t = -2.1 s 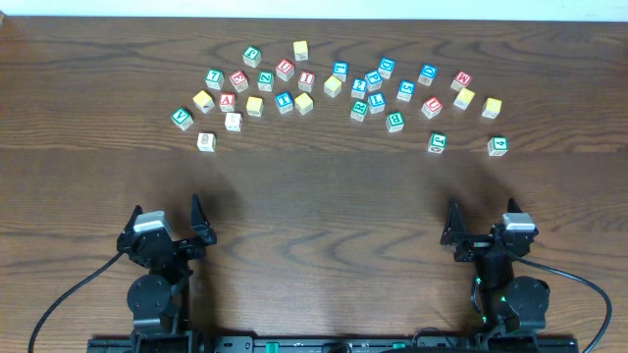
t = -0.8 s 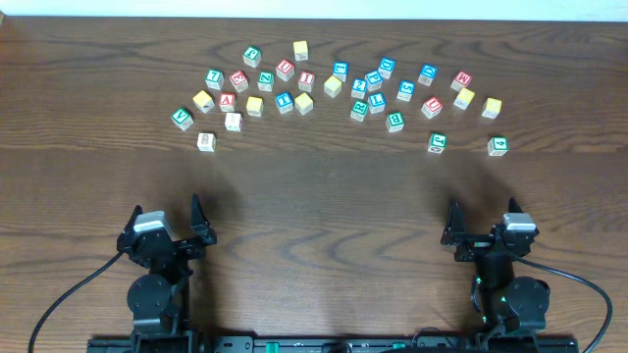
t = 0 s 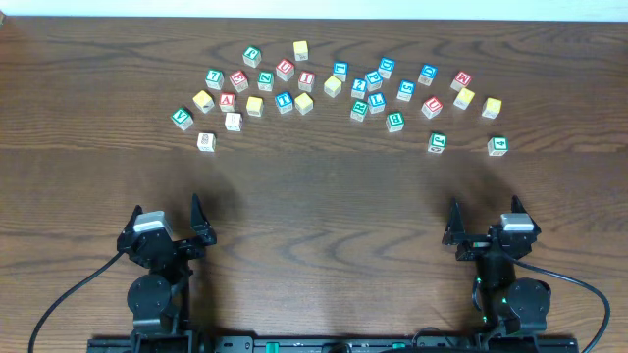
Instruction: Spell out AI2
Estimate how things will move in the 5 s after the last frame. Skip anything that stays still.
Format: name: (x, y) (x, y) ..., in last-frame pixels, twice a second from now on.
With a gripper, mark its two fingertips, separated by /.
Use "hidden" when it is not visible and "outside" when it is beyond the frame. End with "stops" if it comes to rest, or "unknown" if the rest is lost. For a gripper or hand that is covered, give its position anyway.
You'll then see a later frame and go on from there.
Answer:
robot's left gripper: (142, 207)/(194, 196) (141, 207)/(194, 196) (142, 206)/(195, 196) (133, 189)/(188, 179) (127, 161)/(185, 153) (128, 154)/(186, 148) (140, 121)/(196, 119) (155, 84)/(207, 83) (160, 78)/(211, 78) (157, 70)/(208, 70) (151, 60)/(203, 61)
robot's right gripper: (454, 198)/(509, 196) (455, 197)/(511, 195) (456, 195)/(512, 194) (460, 193)/(518, 191) (469, 186)/(531, 183) (462, 153)/(523, 146) (446, 103)/(503, 92) (424, 65)/(473, 55) (413, 64)/(457, 58) (416, 65)/(456, 61) (409, 74)/(448, 78)

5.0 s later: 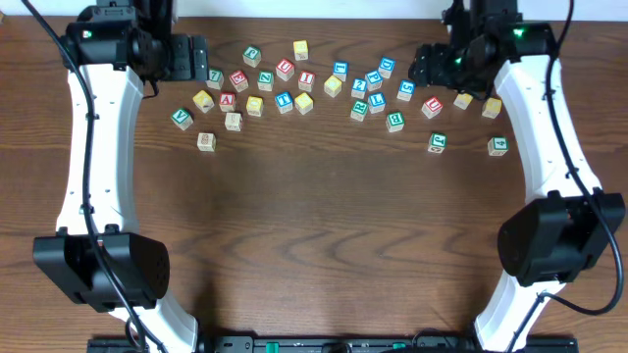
red letter A block: (228, 102) (228, 102) (228, 102) (228, 102) (230, 102) (233, 102) (232, 100) (250, 106) (280, 138) (285, 153) (287, 158)
robot's left gripper: (151, 60)/(203, 61) (184, 71)/(224, 70) (210, 79)/(242, 79) (212, 86)/(239, 85) (218, 96)/(240, 95) (227, 97)/(241, 97) (226, 96)/(237, 96) (238, 88)/(250, 89) (282, 133)/(294, 135) (281, 147)/(292, 147) (283, 149)/(294, 150)
robot's right gripper: (409, 74)/(448, 78) (409, 80)/(452, 84) (406, 82)/(451, 86) (405, 85)/(451, 89) (405, 86)/(451, 90) stops

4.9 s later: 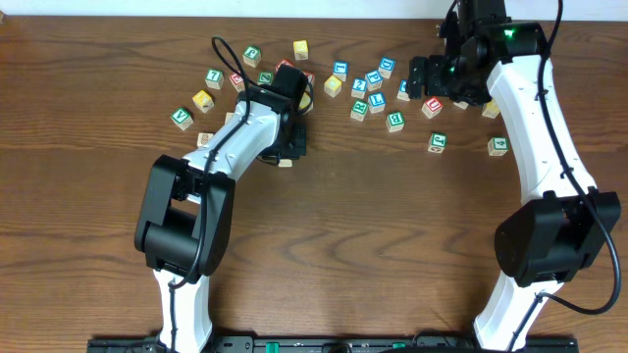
robot's left gripper: (281, 151)/(292, 151) (293, 149)/(304, 150) (293, 148)/(304, 150) (289, 151)/(307, 153) (287, 140)/(308, 143) (244, 93)/(270, 93) (203, 87)/(231, 84) (240, 41)/(276, 44) (298, 73)/(319, 79) (299, 60)/(318, 66) (295, 69)/(314, 74)
robot's right gripper: (407, 88)/(455, 92) (408, 90)/(455, 94) (408, 90)/(455, 94) (408, 90)/(455, 94) (408, 89)/(455, 93) (407, 83)/(454, 89) (394, 78)/(439, 84) (393, 83)/(440, 89) (397, 94)/(444, 99) stops

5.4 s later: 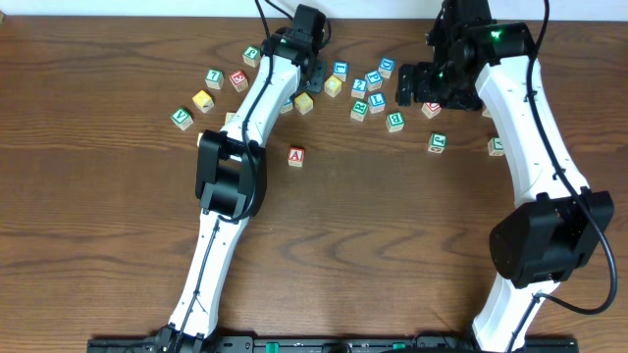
red letter I block: hidden hidden hidden (302, 115) (314, 144) (316, 152) stops
robot's left gripper: (296, 74)/(311, 78) (299, 75)/(309, 78) (291, 58)/(303, 60) (296, 108)/(308, 111) (309, 142)/(321, 144) (313, 149)/(324, 151) (311, 153)/(325, 155) (309, 152)/(327, 154) (279, 98)/(300, 98) (188, 77)/(211, 72) (186, 80)/(208, 74)
robot's right gripper: (398, 97)/(445, 102) (398, 97)/(445, 101) (398, 97)/(445, 102) (397, 94)/(445, 99) (397, 94)/(445, 98) (397, 95)/(445, 99) (398, 95)/(445, 100) (397, 94)/(445, 98) (397, 91)/(443, 95) (370, 55)/(412, 59) (344, 75)/(367, 80)

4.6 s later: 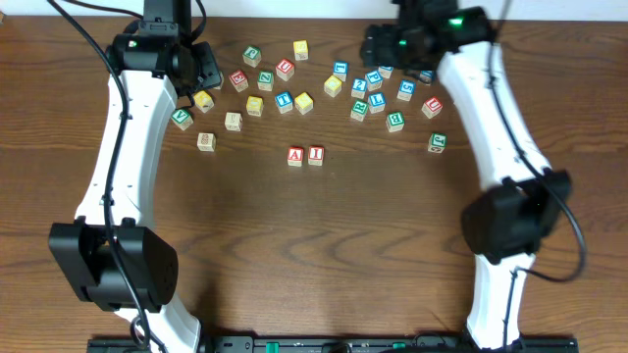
blue number 2 block: (359, 88) (359, 88) (359, 88) hidden hidden hidden (363, 99) (348, 133) (343, 154) stops
robot's right gripper: (359, 53)/(396, 56) (347, 73)/(369, 78) (347, 77)/(367, 82) (347, 85)/(365, 90) (352, 84)/(363, 87) (356, 82)/(365, 84) (361, 86)/(370, 87) (341, 137)/(350, 137) (335, 156)/(345, 156) (333, 156)/(345, 155) (330, 158)/(350, 157)

